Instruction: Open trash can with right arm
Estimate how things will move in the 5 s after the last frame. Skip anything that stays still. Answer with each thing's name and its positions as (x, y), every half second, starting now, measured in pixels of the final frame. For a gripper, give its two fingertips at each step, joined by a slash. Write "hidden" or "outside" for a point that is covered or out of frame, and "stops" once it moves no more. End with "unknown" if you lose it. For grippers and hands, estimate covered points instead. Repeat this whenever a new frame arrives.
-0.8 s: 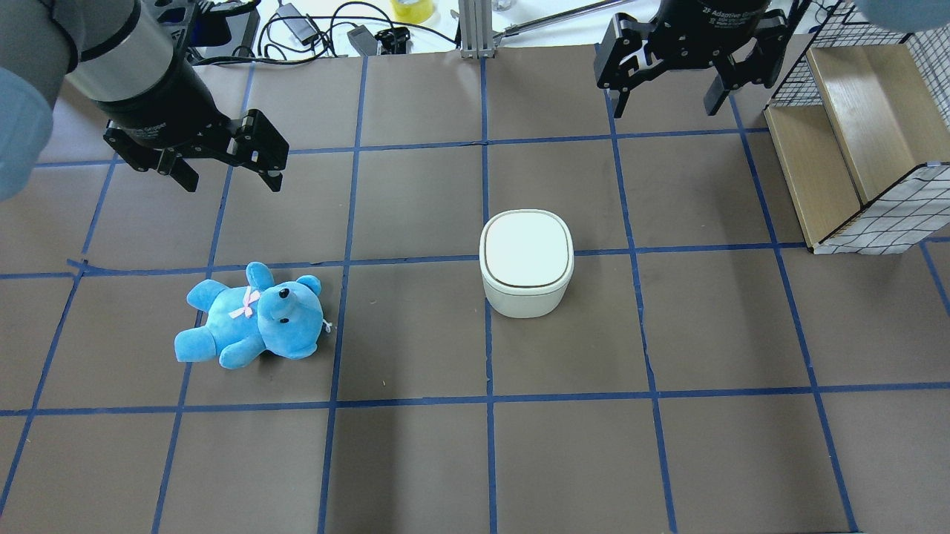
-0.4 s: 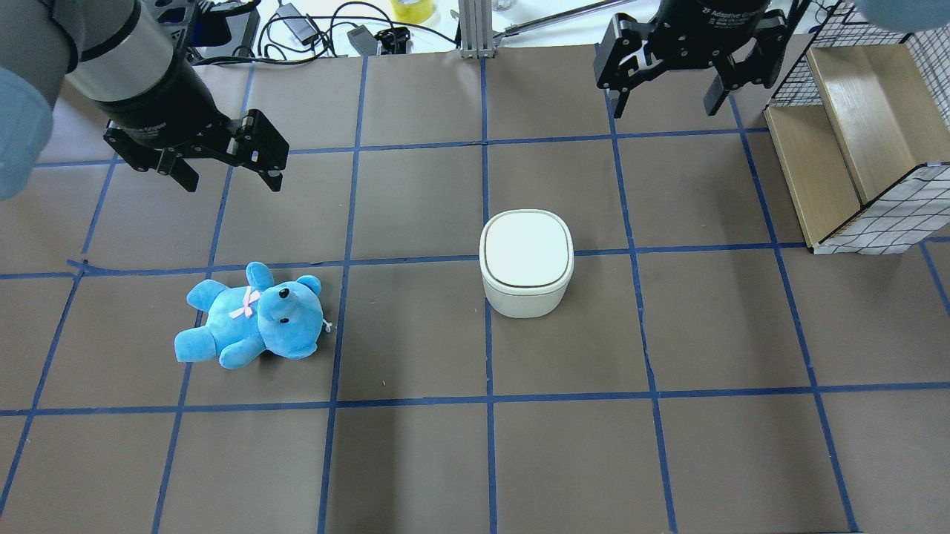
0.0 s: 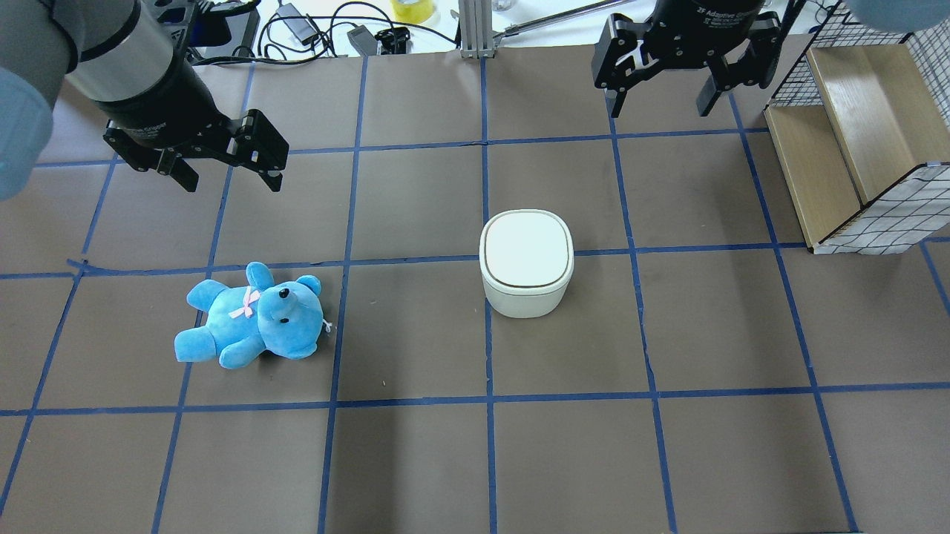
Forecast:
robot's right gripper: (614, 111)/(698, 111) (590, 151)/(612, 152) (557, 208)/(558, 208) (559, 245)/(560, 245) (559, 255)/(559, 255) (559, 258)/(559, 258) (559, 259)/(559, 259) (562, 210)/(587, 212) (582, 132)/(664, 138) (639, 100)/(730, 104) (652, 103)/(744, 104)

